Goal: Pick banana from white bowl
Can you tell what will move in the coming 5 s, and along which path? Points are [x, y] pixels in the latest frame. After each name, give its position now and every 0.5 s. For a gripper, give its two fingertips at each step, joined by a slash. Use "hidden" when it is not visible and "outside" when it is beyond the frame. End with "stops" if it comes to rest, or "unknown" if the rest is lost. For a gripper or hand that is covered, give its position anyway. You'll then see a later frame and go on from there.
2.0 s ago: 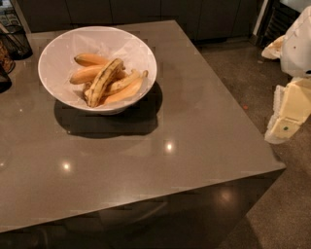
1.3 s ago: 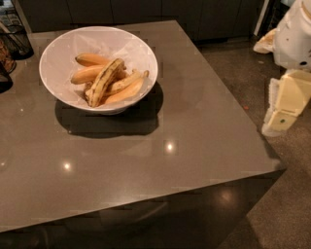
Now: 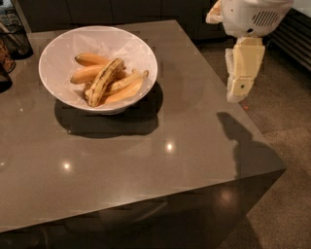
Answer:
robot gripper: [232, 100]/[208, 21] [215, 82]/[185, 5] [203, 73]/[169, 0] [193, 69]/[158, 0] [185, 68]/[149, 0] [177, 68]/[138, 1] [164, 68]/[123, 5] [148, 69]/[105, 11] [145, 69]/[106, 10] [143, 72]/[106, 14] [140, 75]/[106, 18]

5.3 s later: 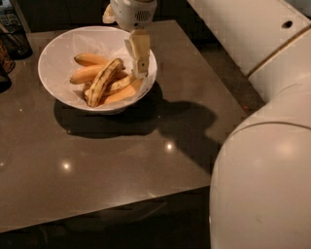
robot gripper: [139, 76]/[105, 21] [132, 76]/[95, 22] [124, 74]/[90, 27] [120, 75]/[92, 36] [118, 77]/[94, 44] [115, 79]/[95, 52] [114, 81]/[96, 58] [114, 83]/[96, 61] [114, 85]/[97, 64] [114, 86]/[98, 67] [114, 86]/[101, 70]

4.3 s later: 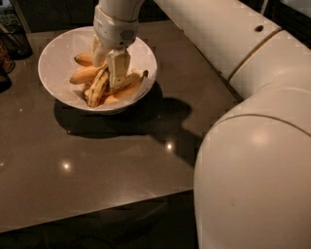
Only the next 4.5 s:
brown-spotted banana: [104, 81] [104, 81] [104, 82] [103, 79] [101, 69] [103, 67] [106, 75] [109, 84] [111, 91] [116, 102]
robot gripper: [115, 87]/[97, 66] [114, 86]/[100, 69] [113, 86]/[104, 72] [112, 83]/[103, 70] [110, 74]/[101, 60] [112, 73]/[102, 58] [116, 81]/[107, 66] [119, 91]/[110, 75] [121, 100]/[112, 83] [126, 112]/[118, 93]

